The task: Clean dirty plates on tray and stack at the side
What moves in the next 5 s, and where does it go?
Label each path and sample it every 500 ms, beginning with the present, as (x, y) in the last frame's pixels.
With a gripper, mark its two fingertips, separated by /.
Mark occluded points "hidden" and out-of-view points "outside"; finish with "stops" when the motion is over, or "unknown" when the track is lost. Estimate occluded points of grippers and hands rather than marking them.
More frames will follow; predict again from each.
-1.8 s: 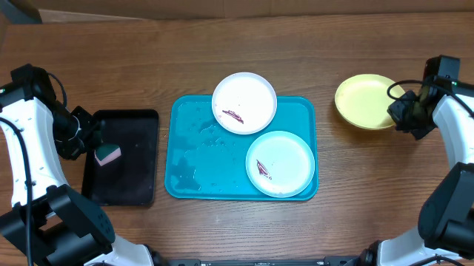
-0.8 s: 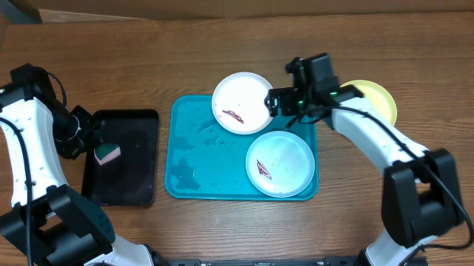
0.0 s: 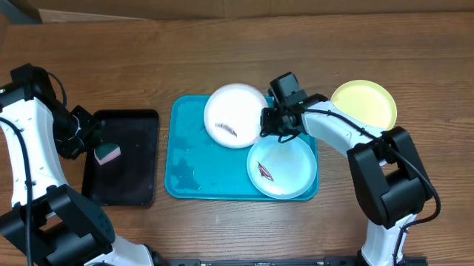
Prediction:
pinkish-white plate: (236, 116) (218, 126) (218, 126) (218, 126) (218, 127) (217, 135) (214, 138) (213, 139) (214, 139) (211, 135) (211, 135)
green and pink sponge: (107, 153) (107, 153) (107, 153) (107, 153) (107, 153) (118, 147) (136, 140) (140, 138) (148, 139) (190, 134) (208, 133)
robot's left gripper: (98, 145)/(98, 145) (98, 145)/(98, 145) (98, 145)/(98, 145) (98, 145)/(98, 145) (98, 145)/(98, 145) (117, 133)/(117, 133) (134, 128)/(135, 128) (134, 128)/(134, 128) (142, 129)/(142, 129) (190, 125)/(190, 125) (209, 128)/(209, 127)
robot's right gripper: (264, 128)/(268, 129) (221, 131)/(248, 129) (233, 106)/(261, 92) (241, 112)/(252, 106) (247, 116)/(249, 115) (243, 137)/(250, 137) (237, 132)/(257, 127) (242, 130)/(250, 126) (246, 129)/(246, 129) (245, 137)/(245, 137) (245, 137)/(245, 137)

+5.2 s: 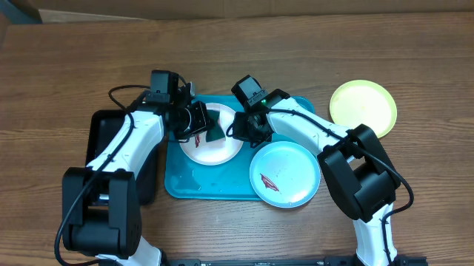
pinkish-white plate: (211, 134) (211, 134) (211, 134) (211, 134) (211, 134) (211, 133) (212, 133) (210, 134) (214, 134) (218, 128) (213, 115)
green and pink sponge: (215, 133) (208, 137) (196, 136) (207, 119) (211, 137) (185, 131) (212, 121) (203, 132) (161, 132) (123, 134) (114, 152)
robot's left gripper: (212, 123)/(212, 123) (208, 129)/(208, 129) (182, 129)/(183, 129) (210, 112)/(210, 112) (203, 132)/(203, 132) (171, 120)/(172, 120) (220, 113)/(220, 113) (190, 130)/(190, 130) (160, 123)/(160, 122) (99, 134)/(99, 134) (107, 146)/(107, 146)
robot's right gripper: (245, 137)/(245, 137) (245, 137)/(245, 137) (245, 137)/(245, 137) (245, 137)/(245, 137) (246, 137)/(246, 137) (246, 136)/(246, 136) (246, 136)/(246, 136) (247, 136)/(247, 136) (250, 138)/(250, 138) (255, 112)/(255, 112) (246, 93)/(246, 93)

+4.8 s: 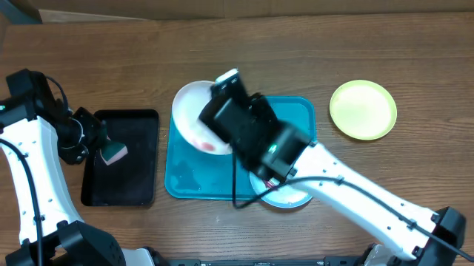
pinkish-white plate: (208, 117) (220, 110) (231, 103) (243, 95) (285, 100) (327, 104) (361, 108) stops
light blue plate: (285, 174) (285, 174) (285, 174) (285, 174) (285, 174) (285, 174) (285, 174) (285, 174) (285, 174) (285, 174) (269, 159)
robot's right gripper: (248, 103)/(248, 103) (245, 78)/(245, 78) (247, 77)/(247, 77) (281, 83)/(281, 83) (414, 99)/(414, 99) (402, 120)/(407, 126) (344, 123)/(358, 132) (302, 156)/(336, 157) (315, 169)/(325, 170) (317, 171)/(322, 171) (310, 162)/(310, 162)

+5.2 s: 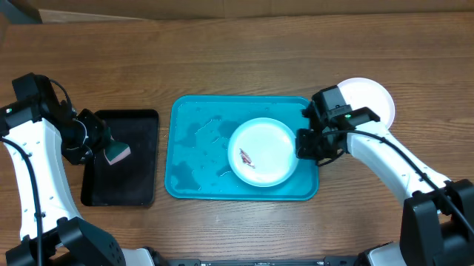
light blue plate: (263, 152) (247, 150) (247, 152) (245, 151) (236, 149) (230, 146) (230, 145) stops
green and pink sponge: (116, 152) (116, 152) (116, 152) (128, 150) (162, 142) (189, 139) (201, 142) (212, 145) (213, 125) (233, 132) (221, 141)
robot's left gripper: (107, 143)/(107, 143) (107, 143)/(108, 143) (107, 143)/(107, 142) (107, 142)/(107, 142) (128, 133)/(129, 133) (203, 124)/(203, 123) (236, 131)/(236, 131) (218, 138)/(218, 138) (197, 118)/(197, 118) (237, 121)/(237, 121) (217, 134)/(217, 134)
robot's right gripper: (297, 153)/(297, 153) (273, 155)/(286, 157) (270, 137)/(286, 132) (277, 141)/(287, 136) (274, 142)/(274, 142) (262, 147)/(262, 147) stops

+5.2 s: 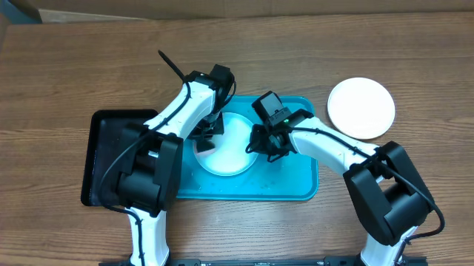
light blue plate: (226, 144) (228, 143) (229, 144) (229, 144) (233, 138) (238, 131) (238, 114) (227, 75) (231, 69) (256, 69) (303, 64)
green and pink sponge: (205, 146) (214, 134) (232, 143) (215, 149) (187, 147) (157, 143) (132, 143) (127, 149) stops
robot's left gripper: (195, 138)/(195, 138) (203, 122)/(204, 122) (237, 130)/(237, 130) (211, 141)/(211, 141) (188, 144)/(188, 144) (157, 122)/(157, 122) (121, 138)/(122, 138) (119, 143)/(120, 143) stops
robot's right gripper: (261, 147)/(261, 147) (264, 147)/(264, 147) (264, 147)/(264, 147) (264, 147)/(264, 147) (260, 149)/(260, 149) (268, 149)/(268, 149) (272, 102)/(272, 102) (243, 65)/(243, 65) (245, 62)/(245, 62) (266, 88)/(266, 88) (292, 83)/(292, 83)

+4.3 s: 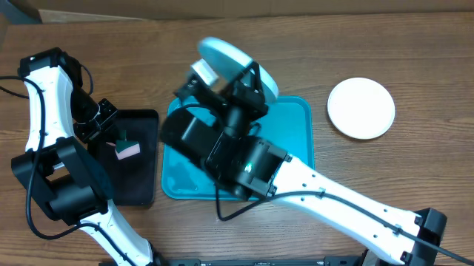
light blue plate: (238, 71) (284, 66) (331, 61) (381, 83) (364, 103) (361, 109) stops
green and pink sponge: (127, 149) (127, 149) (127, 149) (127, 147) (130, 146) (131, 151) (135, 160) (130, 161) stops
robot's left gripper: (121, 143)/(121, 142) (121, 142)/(121, 142) (121, 142)/(121, 142) (121, 140)/(122, 140) (124, 138)/(124, 138) (124, 145)/(125, 145) (119, 153)/(131, 144) (116, 157)/(138, 141) (99, 140)/(128, 120) (134, 174)/(170, 160) (135, 193)/(173, 177)
robot's right gripper: (260, 70)/(260, 70) (267, 87)/(267, 87) (356, 74)/(356, 74) (409, 105)/(409, 105) (389, 99)/(411, 117) (351, 99)/(376, 114) (321, 104)/(348, 115) (306, 109)/(335, 117) (305, 118)/(334, 126) (308, 171)/(349, 162) (324, 182)/(366, 173)

